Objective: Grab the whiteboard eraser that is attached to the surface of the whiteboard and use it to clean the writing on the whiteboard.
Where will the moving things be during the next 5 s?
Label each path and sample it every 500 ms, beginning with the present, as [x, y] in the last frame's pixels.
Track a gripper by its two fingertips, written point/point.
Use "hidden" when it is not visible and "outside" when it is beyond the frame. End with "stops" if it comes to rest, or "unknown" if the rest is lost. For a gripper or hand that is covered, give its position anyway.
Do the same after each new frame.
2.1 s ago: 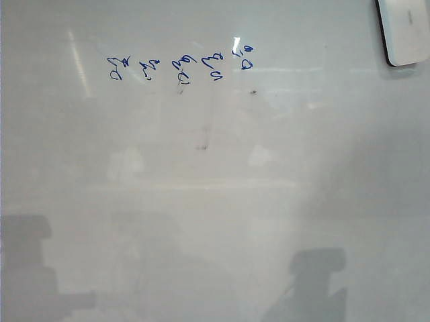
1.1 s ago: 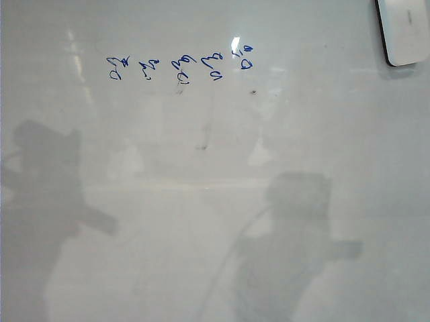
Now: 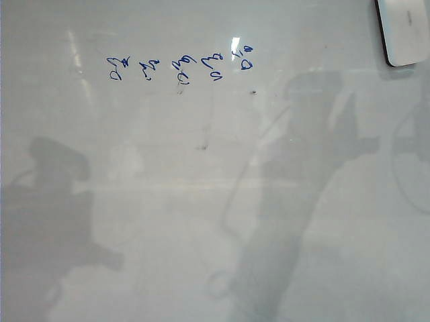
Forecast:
white whiteboard eraser: [404, 21] [404, 21] [404, 21] [404, 21] [405, 22] [397, 18] [371, 5] [296, 28] [265, 36] [262, 33] [259, 30]
robot's right gripper: outside outside [410, 4]/outside [403, 22]/outside [395, 19]/outside [401, 21]/outside outside [263, 24]/outside [246, 53]/[270, 26] [218, 83]/[241, 58] [250, 48]/[272, 17]

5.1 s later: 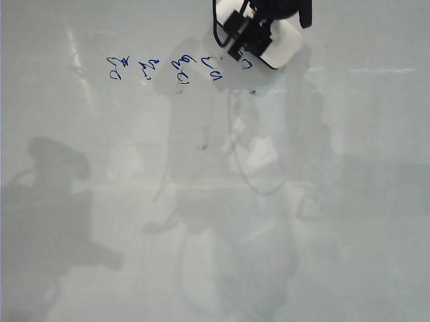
white whiteboard eraser: [259, 30] [227, 73] [240, 55] [251, 35] [198, 76] [184, 67] [176, 35] [156, 75] [130, 52] [114, 66] [108, 111]
robot's right gripper: [251, 35]/[274, 5] [219, 82]/[240, 54] [228, 84]/[245, 53] [256, 38]/[275, 6] [193, 86]/[213, 58] [187, 83]/[202, 52] [183, 41]/[195, 9] [150, 95]/[162, 66] [143, 106]/[148, 72] [121, 56]/[128, 23] [111, 123]/[116, 90]

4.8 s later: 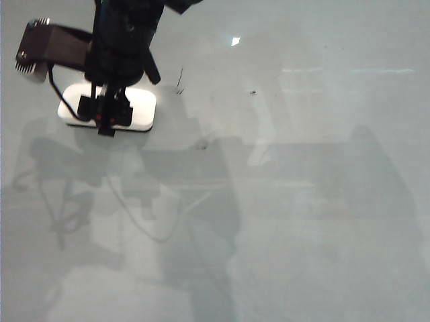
white whiteboard eraser: [107, 107] hidden hidden hidden hidden [414, 4] [403, 9] [403, 9] stops
robot's right gripper: [107, 121]/[113, 89] [119, 82]/[122, 49] outside outside outside outside outside outside outside outside outside

